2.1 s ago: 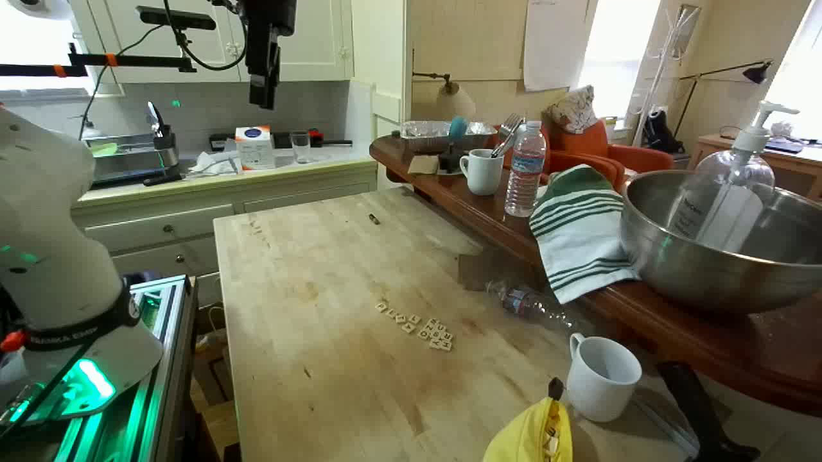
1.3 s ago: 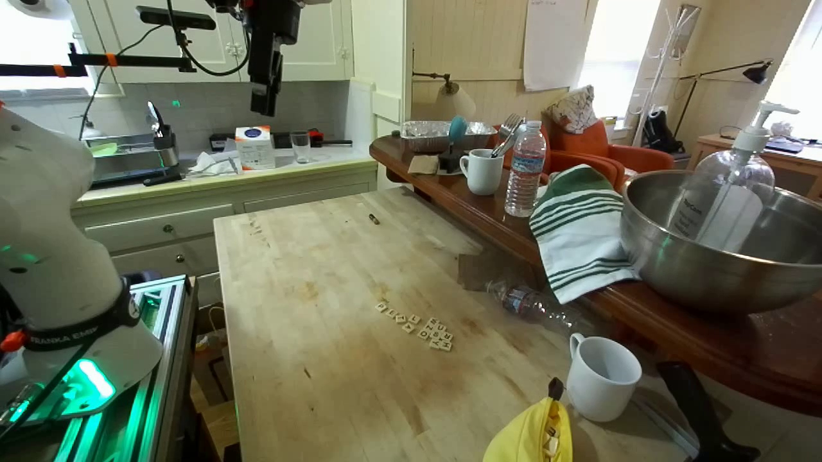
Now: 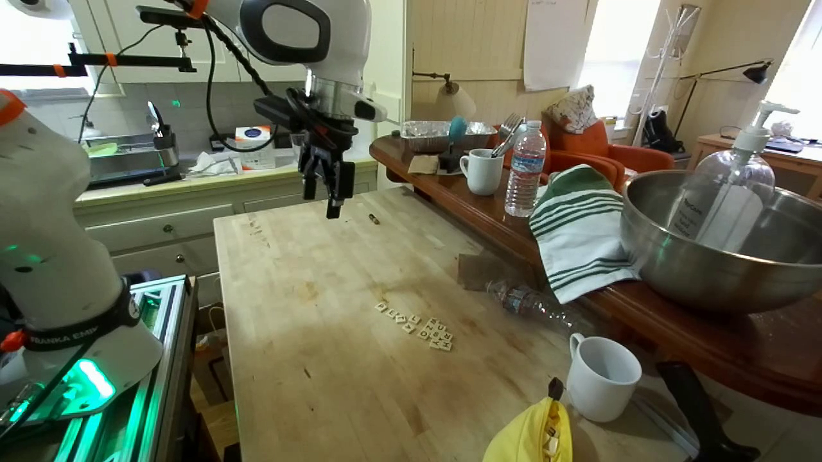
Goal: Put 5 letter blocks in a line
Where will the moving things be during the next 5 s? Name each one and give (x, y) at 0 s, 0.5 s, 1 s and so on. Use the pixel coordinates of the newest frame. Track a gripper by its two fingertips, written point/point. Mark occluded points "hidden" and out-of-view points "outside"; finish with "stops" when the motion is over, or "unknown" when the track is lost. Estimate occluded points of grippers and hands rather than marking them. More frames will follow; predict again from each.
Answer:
cream letter tile: (381, 307) (381, 307) (381, 307) (381, 307) (381, 307) (381, 307) (382, 306) (382, 299) (380, 290) stops
gripper: (333, 218)/(310, 201) (343, 234)/(320, 217) (356, 260)/(332, 241) (363, 280)/(344, 265) (372, 292)/(367, 288) (377, 301)/(376, 301) (379, 305)/(379, 305) (381, 298)/(381, 298) (379, 287)/(378, 287) (376, 284)/(376, 284) (380, 276)/(380, 276)

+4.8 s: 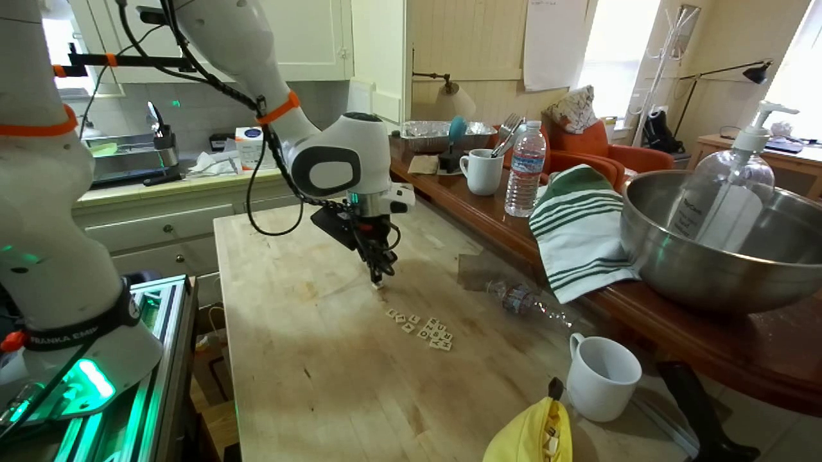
cream letter tile: (390, 313) (390, 313) (390, 313) (390, 313) (391, 312) (391, 306) (390, 300) (386, 295) (383, 292) stops
gripper: (377, 281)/(377, 281) (384, 274)/(384, 274) (382, 296)/(381, 295) (388, 307)/(388, 306) (390, 313)/(390, 313) (393, 308)/(393, 308) (389, 298)/(389, 298) (386, 294)/(385, 294) (383, 290)/(383, 290) stops

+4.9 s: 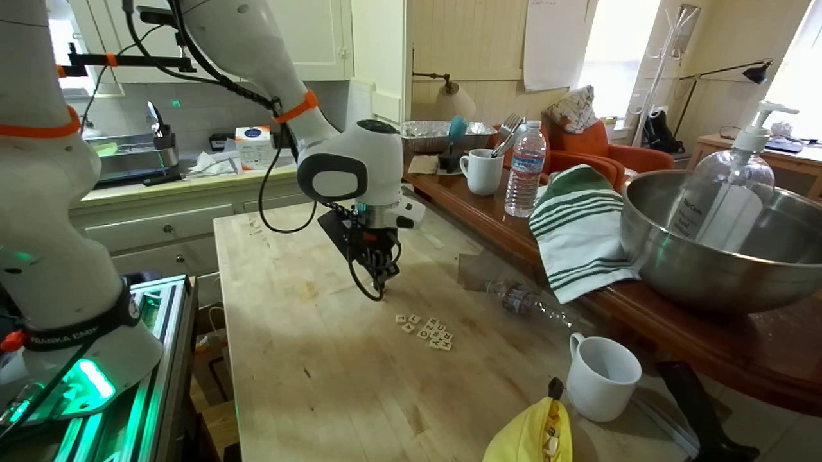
cream letter tile: (401, 318) (401, 318) (401, 318) (401, 318) (401, 318) (401, 317) (401, 311) (400, 305) (396, 300) (392, 297) (388, 295)
gripper: (380, 288)/(379, 288) (380, 287)/(380, 287) (386, 276)/(386, 275) (394, 286)/(394, 286) (396, 306)/(396, 306) (401, 316)/(401, 316) (404, 313)/(404, 313) (401, 303)/(401, 302) (397, 296)/(397, 296) (394, 293)/(394, 293) (390, 292)/(390, 292)

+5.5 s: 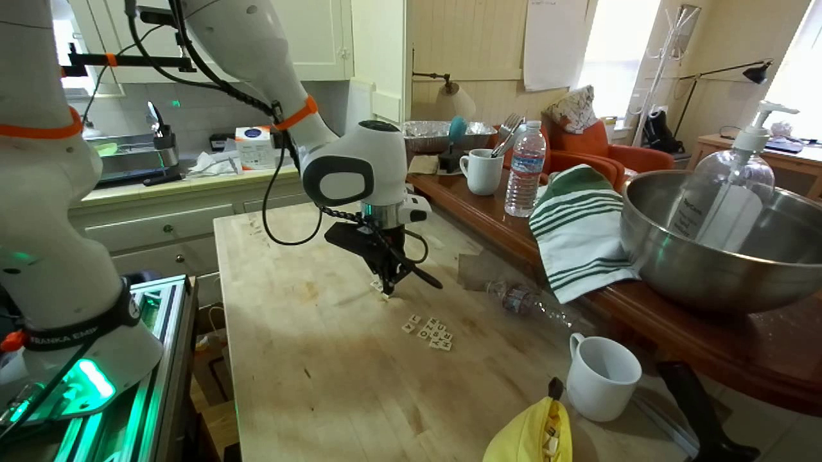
gripper: (389, 292)/(389, 292) (388, 291)/(388, 291) (387, 290)/(387, 290) (387, 290)/(386, 290) (386, 290)/(385, 290) (386, 287)/(386, 287) (388, 280)/(388, 280) (390, 276)/(390, 276) (395, 283)/(394, 283) (398, 295)/(398, 295) (401, 309)/(401, 308)

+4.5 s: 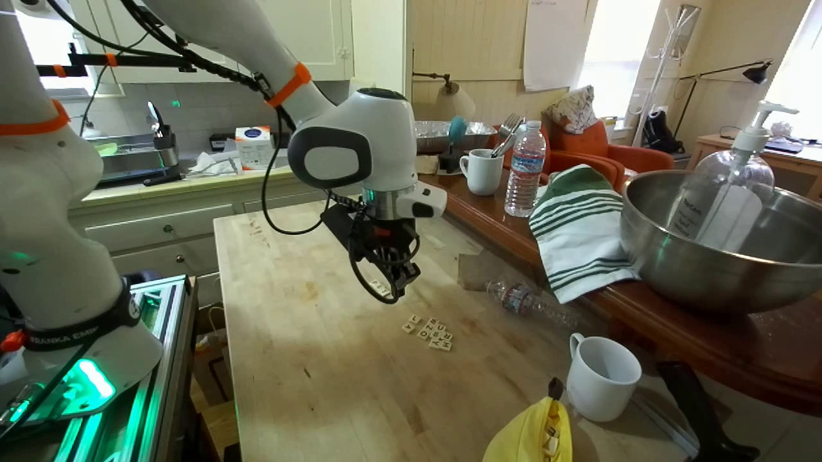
cream letter tile: (408, 327) (408, 327) (408, 327) (409, 328) (409, 326) (405, 318) (401, 311) (398, 307) (395, 305) stops
gripper: (398, 296)/(398, 296) (402, 309)/(402, 309) (409, 321)/(409, 321) (409, 328)/(408, 328) (409, 325)/(409, 325) (406, 316)/(406, 316) (402, 309)/(402, 308) (400, 305)/(400, 305) (397, 301)/(396, 301) stops

